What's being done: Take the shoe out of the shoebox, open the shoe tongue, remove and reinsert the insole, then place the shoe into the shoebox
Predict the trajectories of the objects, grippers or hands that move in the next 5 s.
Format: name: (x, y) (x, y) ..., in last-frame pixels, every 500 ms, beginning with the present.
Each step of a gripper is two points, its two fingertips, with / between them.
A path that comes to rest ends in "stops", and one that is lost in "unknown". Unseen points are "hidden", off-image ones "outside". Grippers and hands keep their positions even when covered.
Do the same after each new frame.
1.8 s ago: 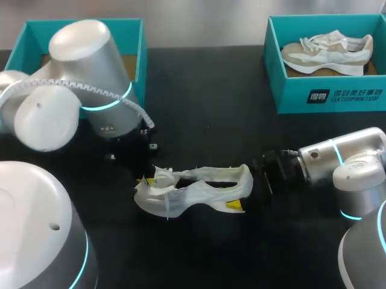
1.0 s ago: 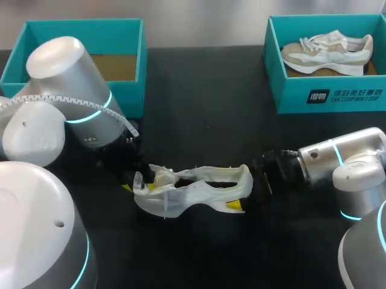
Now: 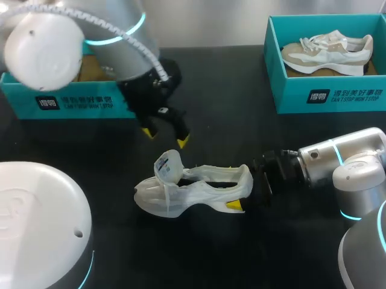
robot's left gripper: (155, 131)/(182, 140) (196, 123)/(206, 130) (214, 131)/(214, 131) (216, 133)/(217, 133) (217, 149)/(217, 149) (215, 155)/(215, 155) (213, 169)/(213, 169) (210, 184)/(210, 184) (209, 190)/(209, 191) (216, 187)/(215, 188) (206, 193)/(206, 194)

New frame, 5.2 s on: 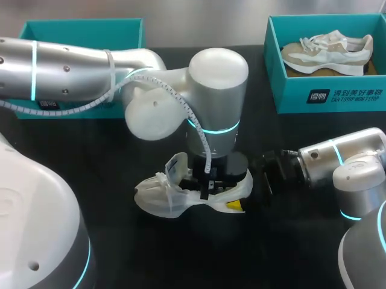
blue and black insole: (195, 192) (195, 192) (195, 192) (195, 191) (195, 188) (194, 185) (195, 182) (193, 181) (203, 179) (212, 178) (212, 178)
robot's left gripper: (203, 195)/(203, 195) (198, 191)/(197, 200) (198, 191)/(197, 199) (197, 187)/(196, 192) (197, 185)/(197, 186) (192, 179)/(192, 180) (197, 176)/(197, 177) (192, 176)/(192, 177) (203, 170)/(203, 171) (215, 169)/(215, 170) (215, 159)/(217, 182)

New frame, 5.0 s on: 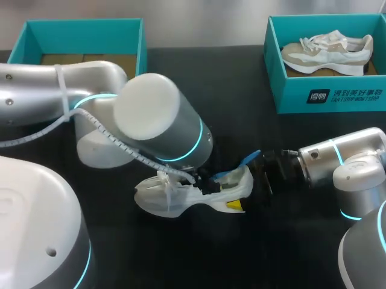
blue and black insole: (212, 178) (212, 178) (212, 178) (212, 178) (212, 178) (213, 175) (216, 170) (227, 163) (243, 143) (257, 121) (249, 112)
robot's left gripper: (215, 159)/(217, 182) (213, 158)/(216, 176) (215, 162)/(218, 178) (217, 162)/(223, 182) (226, 162)/(230, 177) (231, 165)/(232, 167) (235, 156)/(236, 158) (247, 149)/(248, 151) (263, 138)/(264, 140) (277, 109)/(277, 110) (261, 101)/(261, 103)

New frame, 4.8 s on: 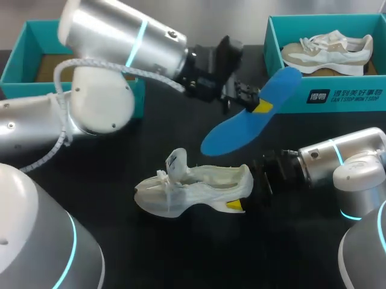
blue and black insole: (252, 115) (244, 107) (234, 92) (222, 81) (206, 80) (197, 82) (192, 81) stops
robot's left gripper: (270, 102)/(270, 104) (261, 93)/(262, 94) (249, 77)/(250, 79) (231, 65)/(231, 67) (215, 56)/(215, 57) (204, 59)/(204, 60) stops
robot's right gripper: (224, 201)/(219, 177) (224, 201)/(219, 177) (224, 201)/(219, 177) (224, 201)/(219, 177) (224, 201)/(219, 177) (224, 201)/(219, 177) (224, 201)/(219, 177) (227, 203)/(223, 175) (243, 204)/(238, 176) (257, 201)/(251, 174) (254, 191)/(250, 167)

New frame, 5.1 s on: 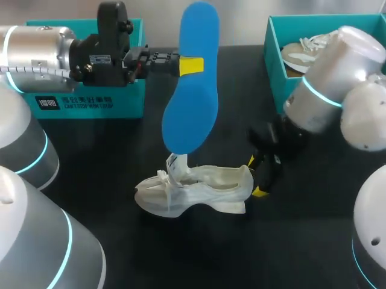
white sneaker: (194, 190) (194, 190) (194, 190) (194, 190) (194, 190) (194, 190) (194, 190) (191, 186) (191, 182) (195, 178) (198, 174)
blue and black insole: (192, 81) (192, 81) (192, 81) (192, 81) (192, 81) (192, 81) (192, 81) (192, 81) (191, 78) (187, 69) (184, 60)
robot's right gripper: (254, 191)/(250, 167) (249, 193)/(248, 169) (246, 193)/(245, 168) (240, 182)/(240, 156) (230, 173)/(230, 148) (223, 174)/(222, 150) (217, 177)/(216, 156) (214, 171)/(214, 168) (213, 170)/(213, 169) (218, 167)/(218, 166) (221, 166)/(221, 165)

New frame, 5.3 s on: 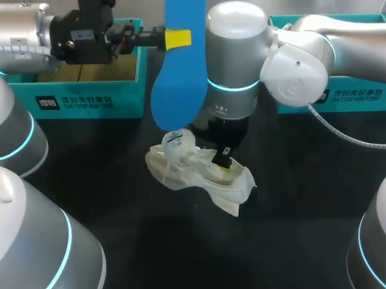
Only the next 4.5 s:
white sneaker: (200, 172) (208, 169) (216, 165) (220, 166) (220, 174) (222, 177) stops
blue and black insole: (182, 55) (169, 59) (158, 64) (151, 66) stops
robot's left gripper: (190, 30)/(190, 31) (165, 32)/(164, 32) (157, 39)/(157, 39) stops
robot's right gripper: (224, 167)/(224, 166) (228, 165)/(229, 164) (232, 168)/(233, 167) (236, 175)/(237, 174) (236, 187)/(237, 187) (234, 193)/(238, 192) (223, 182)/(251, 182) (234, 173)/(263, 174) (240, 133)/(261, 148) (261, 109)/(267, 136)

